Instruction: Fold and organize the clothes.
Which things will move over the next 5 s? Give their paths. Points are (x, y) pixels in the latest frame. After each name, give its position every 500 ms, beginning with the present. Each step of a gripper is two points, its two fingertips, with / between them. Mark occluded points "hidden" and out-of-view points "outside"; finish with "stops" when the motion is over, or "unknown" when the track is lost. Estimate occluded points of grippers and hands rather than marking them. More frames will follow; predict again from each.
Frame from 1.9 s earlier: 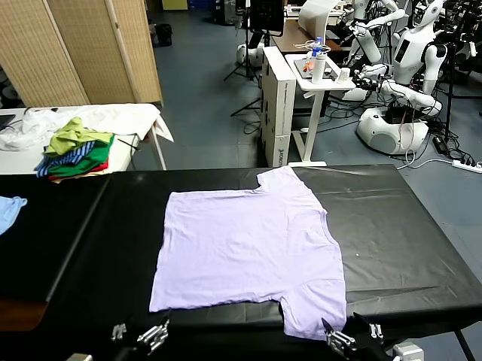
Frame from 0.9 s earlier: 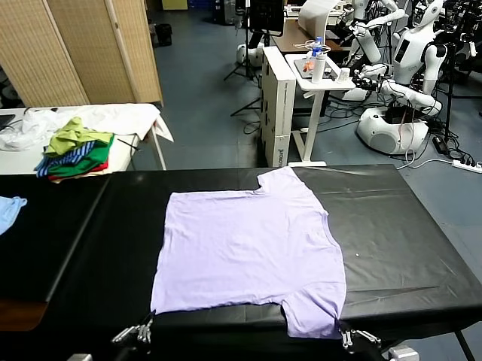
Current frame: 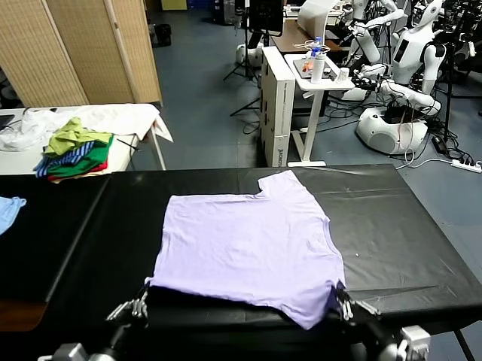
lavender t-shirt: (253, 247) (249, 235) (248, 230) (248, 231) (248, 231) (248, 231) (248, 231) (247, 242) (245, 253) (244, 262) (243, 264)
robot's left gripper: (151, 277)/(154, 276) (153, 253)/(156, 252) (154, 241)/(157, 241) (156, 244)/(163, 243) (143, 262)/(172, 257) (144, 271)/(172, 266) (158, 270)/(160, 270) (152, 285)/(155, 285) (140, 305)/(143, 305) (125, 312)/(148, 311) (117, 291)/(150, 283)
robot's right gripper: (329, 256)/(326, 256) (318, 231)/(316, 231) (319, 229)/(316, 229) (329, 239)/(312, 242) (352, 250)/(323, 255) (349, 258)/(329, 261) (336, 262)/(332, 262) (344, 277)/(341, 277) (343, 301)/(340, 302) (359, 298)/(326, 305) (351, 240)/(321, 244)

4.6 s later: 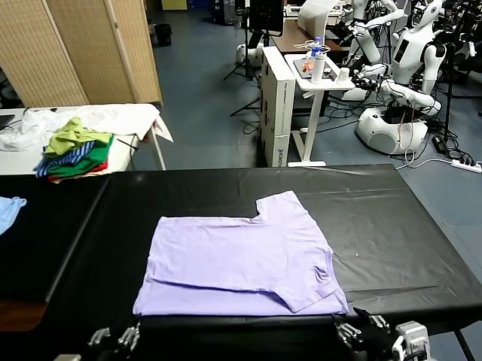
robot's left gripper: (118, 315)/(150, 313) (126, 279)/(157, 272) (146, 236)/(171, 230) (152, 218)/(176, 213) (149, 219)/(173, 215) (151, 222)/(172, 219) (155, 220)/(173, 218) (164, 219)/(170, 218) (166, 218)/(170, 218) (159, 216)/(162, 216) (152, 228)/(155, 228)
robot's right gripper: (359, 286)/(326, 292) (346, 230)/(317, 234) (324, 199)/(300, 202) (320, 195)/(296, 199) (313, 199)/(290, 202) (309, 201)/(288, 205) (308, 202)/(290, 205) (303, 203)/(294, 205) (299, 197)/(296, 197) (305, 196)/(303, 196) (311, 210)/(309, 211)

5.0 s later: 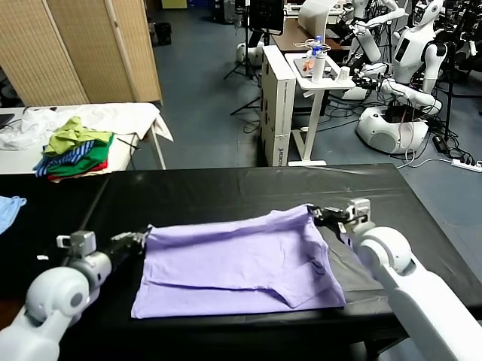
lavender t-shirt: (241, 267) (240, 275) stops
robot's left gripper: (152, 228)/(155, 228) (154, 244)/(157, 245) (150, 255)/(154, 255) (150, 267)/(154, 267) (146, 272)/(156, 274) (128, 270)/(159, 271) (134, 253)/(163, 251) (137, 256)/(164, 253) (151, 256)/(154, 256) (151, 252)/(154, 251) (130, 257)/(158, 254)
robot's right gripper: (311, 210)/(309, 211) (324, 238)/(322, 239) (325, 251)/(322, 252) (325, 255)/(322, 256) (327, 253)/(320, 256) (348, 234)/(320, 241) (334, 226)/(307, 229) (330, 230)/(306, 231) (319, 232)/(315, 232) (323, 233)/(316, 233) (348, 229)/(320, 229)

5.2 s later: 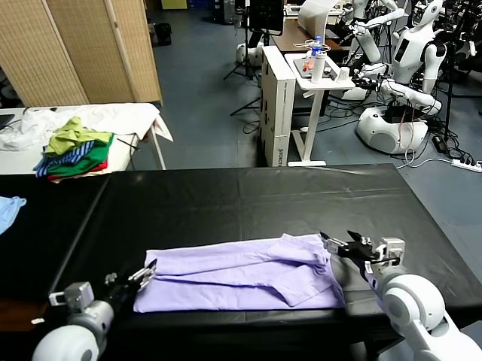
lavender t-shirt: (240, 276) (240, 276) (239, 276) (216, 275) (180, 273) (200, 274) (217, 272) (220, 273) (223, 273) stops
robot's left gripper: (131, 262)/(159, 258) (137, 272)/(165, 265) (150, 272)/(160, 269) (140, 264)/(144, 264) (96, 257)/(100, 257) (143, 259)/(148, 258) (211, 255)/(215, 254) (243, 248)/(247, 248) (251, 250)/(254, 249) (242, 256)/(258, 253) (190, 243)/(216, 237)
robot's right gripper: (349, 229)/(321, 229) (349, 228)/(321, 228) (348, 228)/(320, 229) (349, 229)/(321, 229) (350, 232)/(322, 232) (356, 238)/(328, 237) (361, 245)/(332, 243) (361, 250)/(332, 248) (359, 251)/(330, 249) (330, 243)/(302, 247) (279, 247)/(252, 261)

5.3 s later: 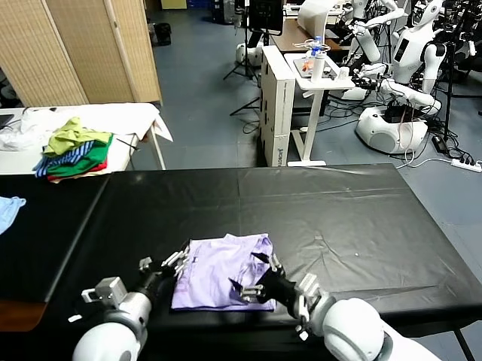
lavender t-shirt: (225, 273) (225, 273) (225, 273) (226, 273) (227, 273) (234, 273) (240, 272) (240, 272) (240, 272) (236, 272) (202, 271)
robot's left gripper: (167, 244)/(195, 238) (160, 249)/(188, 243) (158, 248)/(187, 243) (158, 250)/(187, 245) (159, 255)/(188, 250) (160, 257)/(188, 252) (172, 265)/(199, 259) (183, 262)/(208, 255) (186, 267)/(210, 259) (198, 262)/(204, 260) (181, 256)/(184, 255)
robot's right gripper: (251, 252)/(228, 277) (257, 257)/(238, 286) (291, 257)/(266, 281) (302, 244)/(274, 260) (273, 244)/(247, 260) (295, 237)/(268, 250) (323, 223)/(294, 231) (334, 222)/(305, 229) (334, 222)/(304, 229) (333, 222)/(303, 229) (337, 222)/(308, 229)

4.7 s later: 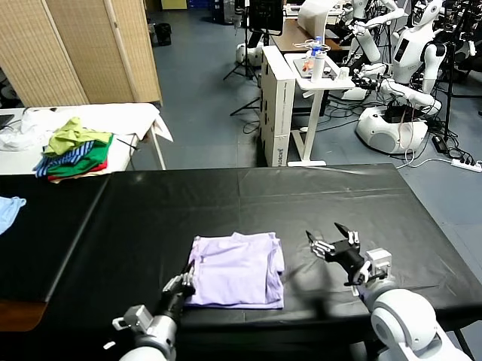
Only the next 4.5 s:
lavender t-shirt: (234, 272) (175, 270) (114, 264) (135, 259) (178, 272) (178, 273) (196, 271) (212, 269) (222, 267) (233, 266)
robot's left gripper: (199, 261)/(201, 260) (153, 255)/(156, 255) (73, 237)/(78, 238) (126, 230)/(130, 230) (204, 251)/(212, 250) (178, 243)/(208, 242) (164, 247)/(195, 245) (157, 248)/(188, 245) (150, 247)/(182, 243) (143, 251)/(175, 247)
robot's right gripper: (334, 221)/(305, 228) (335, 223)/(306, 230) (330, 226)/(301, 232) (330, 230)/(301, 237) (321, 233)/(292, 240) (263, 256)/(237, 265) (228, 267)/(214, 272) (250, 262)/(247, 263) (293, 244)/(277, 248) (316, 227)/(288, 237)

